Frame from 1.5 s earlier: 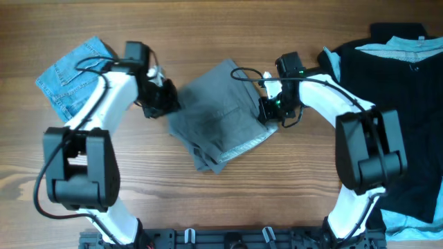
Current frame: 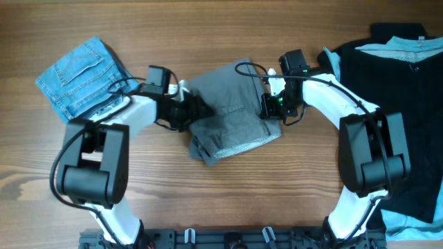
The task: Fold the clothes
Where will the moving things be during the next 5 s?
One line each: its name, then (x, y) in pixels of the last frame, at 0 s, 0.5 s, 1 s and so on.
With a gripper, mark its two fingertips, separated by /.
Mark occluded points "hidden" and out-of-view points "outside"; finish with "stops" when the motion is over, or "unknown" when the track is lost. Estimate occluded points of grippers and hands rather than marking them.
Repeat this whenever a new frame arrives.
folded gray shorts: (233, 112) (231, 117) (113, 66) (83, 68) (80, 82) (93, 47) stops
folded blue denim shorts: (88, 86) (88, 86) (88, 86) (88, 86) (87, 86) (101, 53) stops
robot's left gripper: (199, 123)/(212, 113) (213, 116)/(214, 116) (102, 31)/(103, 31) (46, 110)/(57, 90) (81, 133)/(81, 133) (106, 85)/(106, 85) (96, 102)/(109, 98) (83, 98)/(132, 111) stops
robot's right gripper: (262, 117)/(262, 117) (265, 127)/(265, 127) (269, 106)/(270, 106) (270, 106)/(270, 106) (269, 104)/(270, 104) (269, 103)/(270, 103) (290, 70)/(311, 65) (307, 107)/(349, 93) (323, 87)/(379, 59) (297, 136)/(335, 121) (290, 139)/(324, 125)

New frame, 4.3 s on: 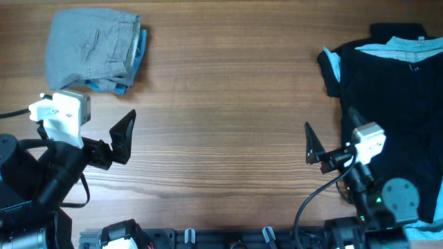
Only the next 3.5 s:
robot's left gripper: (85, 98)/(133, 112) (85, 98)/(133, 112) (85, 98)/(133, 112) (112, 119)/(156, 136) (133, 130)/(167, 141) stops
robot's right gripper: (307, 123)/(348, 108) (290, 139)/(325, 124) stops

